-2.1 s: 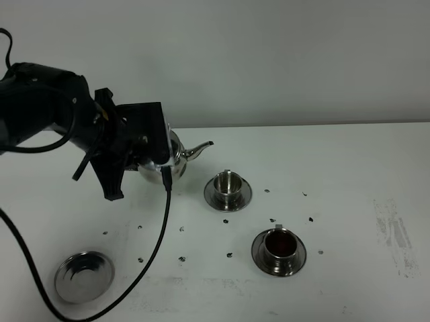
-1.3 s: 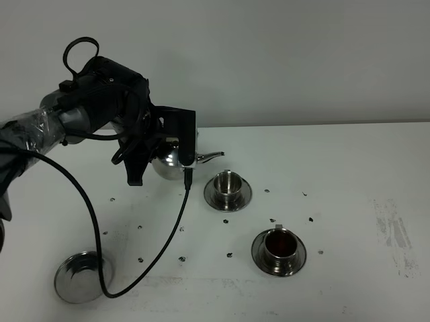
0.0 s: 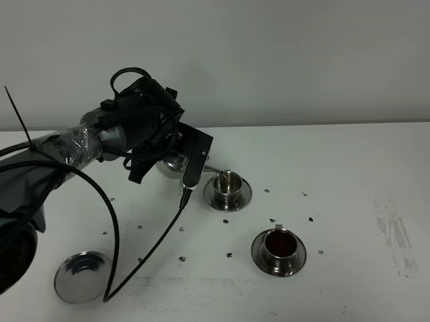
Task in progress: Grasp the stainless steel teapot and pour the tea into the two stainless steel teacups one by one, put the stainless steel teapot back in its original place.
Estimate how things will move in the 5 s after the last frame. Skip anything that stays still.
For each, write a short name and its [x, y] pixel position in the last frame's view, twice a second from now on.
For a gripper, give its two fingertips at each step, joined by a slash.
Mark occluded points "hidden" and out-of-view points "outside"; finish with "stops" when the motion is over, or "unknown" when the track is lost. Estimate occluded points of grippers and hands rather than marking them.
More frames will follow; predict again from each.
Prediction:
stainless steel teapot: [175, 154] [177, 147] [180, 144] [181, 144] [180, 144] [180, 144] [179, 143] [179, 141] stops
black robot gripper: [150, 138]/[155, 145] [153, 130]/[158, 137] [158, 125]/[163, 132] [159, 125]/[164, 132] [159, 125]/[164, 131] [159, 124]/[164, 131] [159, 124]/[164, 130] [160, 122]/[164, 129] stops

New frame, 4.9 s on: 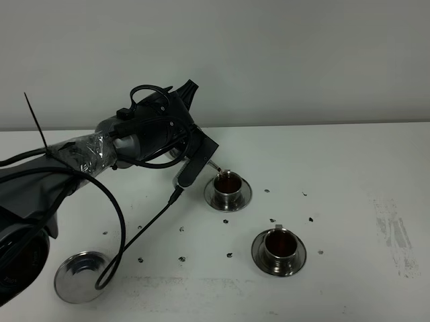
stainless steel teapot: [179, 140] [179, 139] [179, 148] [179, 149] [179, 148] [166, 162] [154, 168] [138, 180] [111, 216] [85, 239] [81, 251]
black robot gripper: [161, 119]/[165, 126] [160, 119]/[165, 126] [157, 130]/[162, 137] [156, 143]/[162, 149] [156, 157]/[163, 162] [142, 177]/[150, 182] [128, 186]/[136, 190] [110, 201]/[118, 206] [82, 240]/[90, 245] [58, 264]/[68, 269] [54, 276]/[64, 281]

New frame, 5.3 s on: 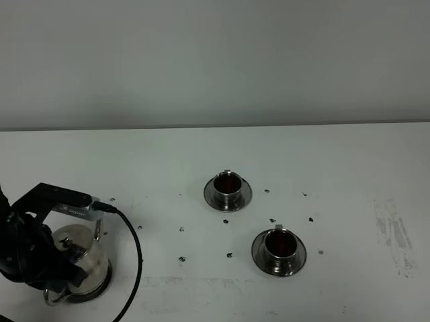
black robot gripper: [52, 283]/[62, 287] [48, 282]/[58, 286] [45, 281]/[55, 285] [46, 280]/[56, 285] [48, 283]/[58, 288] [50, 287]/[60, 291] [51, 272]/[65, 283] [26, 239]/[34, 264] outside outside outside

